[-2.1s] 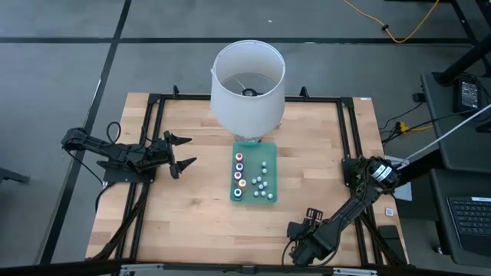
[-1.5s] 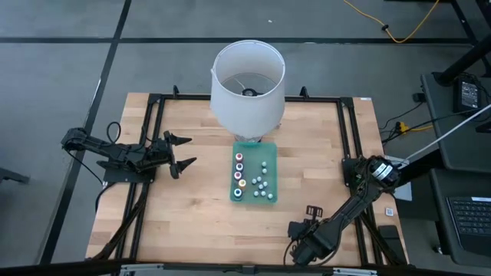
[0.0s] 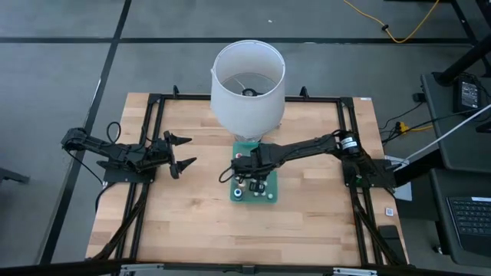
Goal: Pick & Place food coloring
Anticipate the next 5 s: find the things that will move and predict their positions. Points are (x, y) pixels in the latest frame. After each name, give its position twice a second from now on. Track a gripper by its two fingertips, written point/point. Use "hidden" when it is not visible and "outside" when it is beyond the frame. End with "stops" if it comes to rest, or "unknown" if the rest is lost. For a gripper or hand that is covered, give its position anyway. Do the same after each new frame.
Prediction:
robot's right gripper: (259, 172)/(260, 168) (257, 170)/(258, 167) (257, 171)/(258, 167) (256, 171)/(257, 167) (258, 171)/(259, 167) (258, 167)/(259, 163) (268, 173)/(268, 169) (266, 176)/(266, 172) (268, 178)/(269, 174) (268, 179)/(269, 173) (267, 179)/(269, 168)

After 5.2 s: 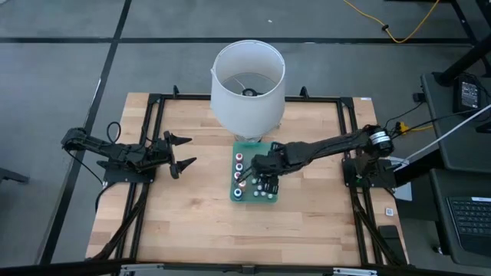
robot's right gripper: (266, 176)/(269, 164) (271, 182)/(280, 167) (283, 179)/(287, 164) (297, 168)/(296, 148) (301, 135)/(310, 119) (306, 134)/(316, 118) (303, 142)/(313, 127) (307, 139)/(316, 124) stops

